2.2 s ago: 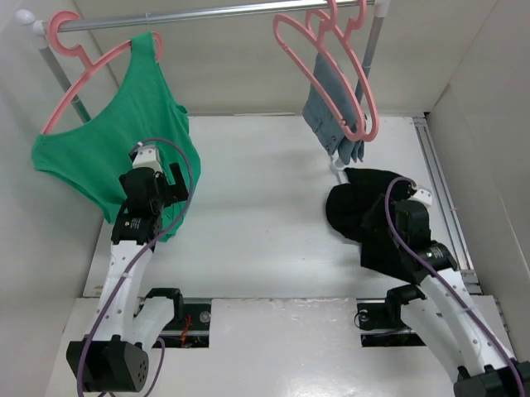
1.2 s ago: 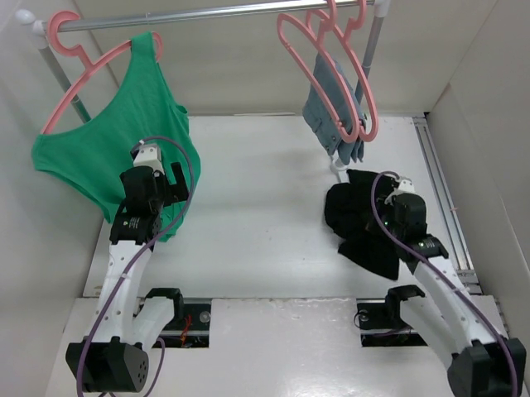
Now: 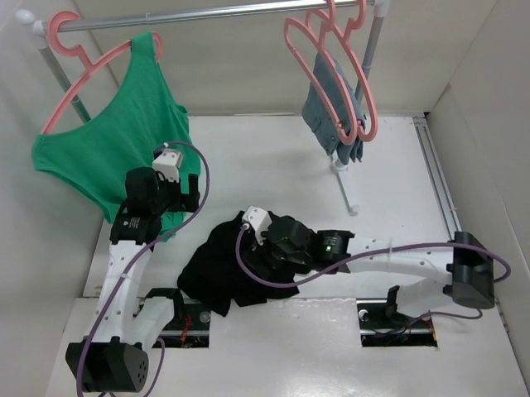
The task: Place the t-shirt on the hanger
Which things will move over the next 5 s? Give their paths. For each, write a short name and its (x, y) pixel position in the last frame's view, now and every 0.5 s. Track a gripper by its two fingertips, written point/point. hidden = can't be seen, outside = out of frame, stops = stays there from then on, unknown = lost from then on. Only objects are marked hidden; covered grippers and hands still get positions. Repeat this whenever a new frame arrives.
black t-shirt: (239, 264) (243, 263) (251, 250) (252, 259) (252, 258) (253, 238) (256, 199) (262, 207) (265, 217) stops
robot's left gripper: (167, 188)/(198, 193) (169, 189)/(200, 195) (153, 191)/(186, 190) (207, 187)/(231, 203) (254, 206)/(271, 227) (267, 228)/(268, 229) (235, 131)/(237, 132) (222, 202)/(232, 213) (233, 223)/(241, 239) (242, 233)/(248, 250) (249, 243)/(252, 251)
robot's right gripper: (248, 263)/(262, 239) (241, 236)/(241, 236) (234, 202)/(234, 202) (303, 286)/(303, 286) (302, 284)/(302, 284) (304, 278)/(304, 278) (301, 203)/(301, 203) (302, 230)/(302, 230) (300, 249)/(300, 249) (302, 255)/(302, 255) (303, 255)/(303, 255)

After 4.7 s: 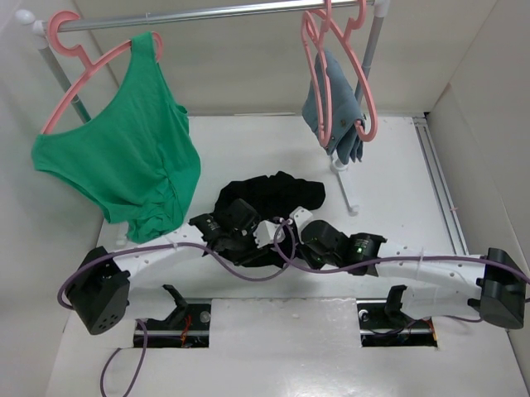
pink plastic hanger: (319, 69) (319, 69) (319, 69) (319, 69) (319, 69) (319, 69) (316, 66) (303, 65) (299, 98) (322, 201) (317, 243)
robot's left gripper: (247, 246)/(250, 258) (249, 242)/(252, 251) (245, 246)/(245, 248) (239, 231)/(240, 232) (239, 233)/(239, 234) (238, 230)/(239, 231) (237, 228)/(237, 229) (237, 228)/(238, 228) (240, 222)/(240, 223) (239, 219)/(240, 220) (240, 208)/(241, 209)
robot's right gripper: (302, 255)/(302, 255) (302, 255)/(302, 255) (306, 256)/(306, 256) (283, 247)/(301, 222) (271, 190)/(286, 155) (306, 78)/(341, 65) (316, 81)/(319, 80) (314, 86)/(315, 86) (308, 104)/(308, 103) (341, 216)/(342, 216) (340, 252)/(341, 251)

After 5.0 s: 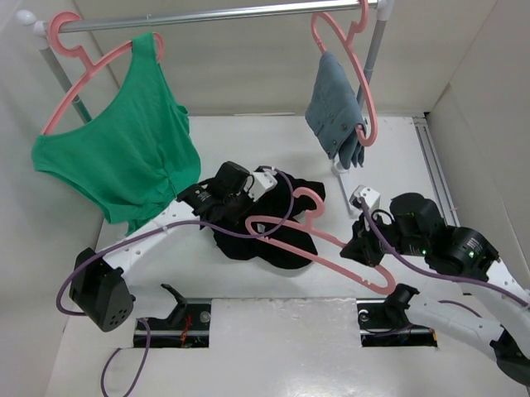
pink plastic hanger: (316, 244) (305, 238) (291, 232) (280, 224) (273, 218) (277, 226) (280, 231) (284, 239) (283, 241) (277, 237) (270, 233)
robot's left gripper: (240, 207)/(241, 208) (246, 207)/(246, 208) (261, 199)/(261, 200) (261, 193)/(267, 212) (244, 175)/(253, 204) (239, 189)/(244, 224) (245, 188)/(248, 221) (252, 216)/(249, 233) (251, 228)/(250, 230) (244, 226)/(244, 228) (245, 223)/(245, 226)
robot's right gripper: (340, 252)/(340, 252) (325, 246)/(325, 246) (310, 236)/(311, 236) (304, 225)/(304, 225) (299, 226)/(299, 225) (300, 231)/(300, 230) (300, 237)/(301, 236) (305, 244)/(306, 243) (305, 244)/(306, 243) (300, 237)/(301, 236) (295, 232)/(295, 231)

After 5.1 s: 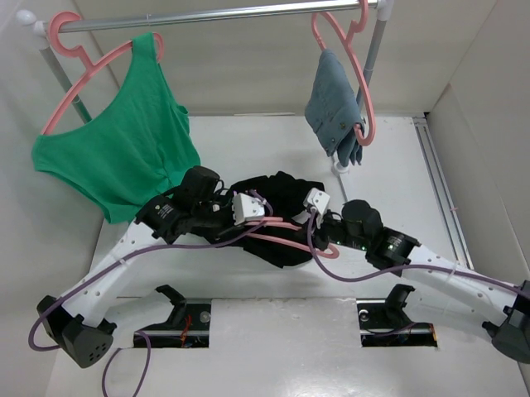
pink plastic hanger: (268, 232) (269, 230) (272, 231) (275, 232) (275, 234) (270, 226) (269, 225) (267, 220) (260, 201) (258, 196) (255, 187)
robot's left gripper: (245, 224)/(246, 226) (255, 219)/(256, 230) (252, 199)/(255, 215) (253, 200)/(252, 224) (253, 204)/(251, 227) (243, 197)/(245, 227) (236, 196)/(238, 226) (236, 215)/(236, 216) (228, 200)/(228, 202) (223, 203)/(223, 205) (222, 202)/(222, 204)
robot's right gripper: (293, 231)/(294, 230) (289, 234)/(290, 232) (289, 235)/(289, 233) (294, 241)/(295, 240) (295, 242)/(295, 241) (290, 235)/(291, 233) (291, 234)/(291, 233) (292, 231)/(292, 230) (282, 203)/(298, 187) (294, 198)/(304, 193) (281, 201)/(301, 193)

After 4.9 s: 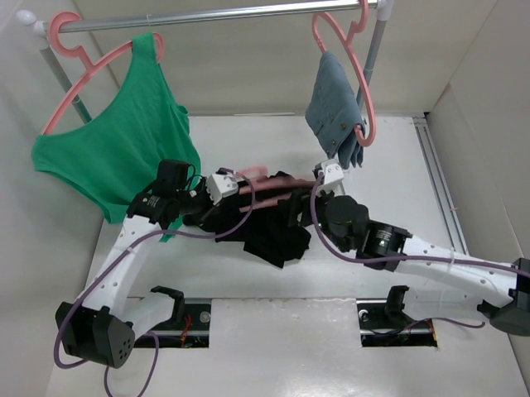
black t-shirt: (260, 215) (260, 214) (260, 214) (262, 215) (268, 216) (270, 219) (267, 218) (266, 218) (269, 222) (275, 226) (279, 230)
pink plastic hanger: (254, 194) (257, 170) (258, 170) (259, 182) (261, 210) (259, 223) (258, 219) (260, 212) (262, 223) (266, 225) (269, 222)
robot's left gripper: (220, 206)/(221, 208) (224, 198)/(225, 200) (225, 198)/(226, 200) (224, 199)/(226, 201) (216, 224)/(216, 226) (212, 232)/(212, 234) (209, 224)/(209, 226) (206, 216)/(206, 218) (215, 220)/(214, 221) (222, 221)/(222, 223) (227, 218)/(227, 220)
robot's right gripper: (278, 201)/(297, 193) (270, 222)/(289, 211) (272, 204)/(285, 201) (260, 204)/(264, 203) (313, 212)/(313, 212) (331, 222)/(331, 222) (328, 216)/(328, 216) (322, 211)/(322, 211) (288, 212)/(288, 212) (285, 230)/(295, 205) (276, 230)/(280, 218)

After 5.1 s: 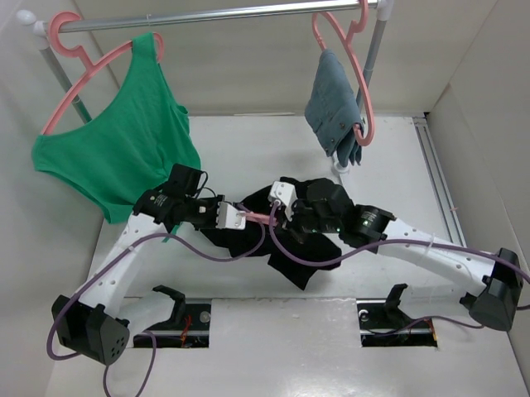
black t-shirt: (280, 231) (286, 230) (300, 222) (303, 167) (300, 110) (276, 100) (272, 98) (298, 103) (302, 102) (301, 112) (304, 128)
pink plastic hanger: (270, 221) (281, 206) (301, 180) (301, 103) (309, 43) (277, 40) (291, 37) (325, 40) (325, 40) (323, 49) (325, 63)
robot's left gripper: (226, 217)/(226, 219) (228, 197)/(228, 200) (213, 167)/(231, 196) (182, 133)/(217, 157) (178, 147)/(213, 168) (180, 157)/(214, 175) (179, 161)/(213, 178) (180, 162)/(213, 179) (180, 162)/(213, 180) (181, 163)/(214, 181) (187, 176)/(217, 193)
robot's right gripper: (274, 227)/(274, 227) (295, 217)/(295, 216) (314, 200)/(314, 199) (311, 115)/(312, 115) (315, 65)/(316, 65) (281, 67)/(282, 66) (289, 61)/(290, 61) (331, 46)/(332, 46) (317, 52)/(318, 52) (314, 75)/(334, 69) (328, 113)/(359, 96)

